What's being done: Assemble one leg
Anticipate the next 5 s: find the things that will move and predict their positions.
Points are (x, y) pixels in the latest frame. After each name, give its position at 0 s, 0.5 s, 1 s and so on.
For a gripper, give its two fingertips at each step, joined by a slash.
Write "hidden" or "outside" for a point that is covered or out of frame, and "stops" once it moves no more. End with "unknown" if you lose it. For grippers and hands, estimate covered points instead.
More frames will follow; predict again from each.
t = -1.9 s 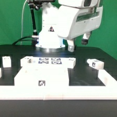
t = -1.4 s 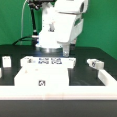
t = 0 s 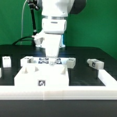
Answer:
white square tabletop: (43, 75) (43, 75) (43, 75) (43, 75) (50, 76) (68, 77) (81, 78) stops
gripper: (52, 65)/(52, 59) (51, 71)/(52, 64) (51, 72)/(52, 66) (51, 69)/(51, 68) (52, 69)/(52, 68) (70, 71)/(70, 70) (82, 74)/(82, 73) (83, 75)/(81, 71) (83, 77)/(80, 70) (85, 69)/(84, 63) (88, 59)/(88, 55)

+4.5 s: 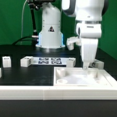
gripper: (85, 69)/(84, 63) (88, 59)/(88, 55) (86, 59)/(95, 56) (95, 60)/(108, 58) (94, 60)/(108, 58) (94, 59)/(107, 58) (94, 59)/(107, 58) (93, 63)/(105, 62) (92, 65)/(101, 64) (94, 65)/(99, 64) (94, 62)/(100, 61)

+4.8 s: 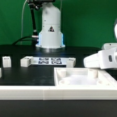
white table leg with tags: hidden hidden (95, 45) (97, 44) (98, 46) (101, 50) (102, 54) (102, 59) (103, 64) (105, 67) (106, 70)
gripper: (94, 65)/(99, 64) (93, 46)/(99, 46) (94, 45)/(101, 45) (93, 40)/(99, 40) (95, 43)/(102, 42) (98, 47)/(106, 47) (98, 51)/(106, 50) (96, 58)/(104, 57) (96, 60)/(104, 60) (100, 64)/(108, 63) (101, 68)/(109, 67)

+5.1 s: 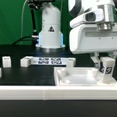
white table leg with tags: (106, 71) (103, 71) (103, 71) (103, 71) (103, 70) (102, 70) (103, 70) (105, 71) stops
gripper: (101, 68)/(109, 67) (97, 69)/(113, 67) (96, 69)/(113, 67) (93, 66)/(111, 65) (93, 66)/(111, 63) (97, 65)/(109, 64) (100, 65)/(109, 64) (100, 65)/(110, 65) (100, 64)/(110, 66) (98, 64)/(107, 66) (96, 63)/(116, 67)

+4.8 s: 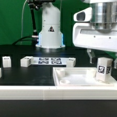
gripper: (96, 64)/(112, 67) (98, 64)/outside (98, 66)/outside (97, 67)/(113, 64) (96, 69)/(106, 63) (98, 68)/(104, 65) (99, 67)/(103, 65) (99, 67)/(107, 66) (99, 67)/(110, 67) (101, 66)/(111, 67) (95, 66)/(116, 68)

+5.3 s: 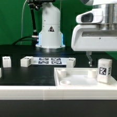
gripper: (95, 66)/outside (99, 67)/outside (100, 67)/(113, 65) (104, 67)/(109, 66) (101, 67)/(110, 66) (100, 67)/(110, 67) (99, 67)/(109, 68) (94, 66)/(115, 69) (94, 67)/outside (98, 67)/outside (99, 68)/(113, 66)

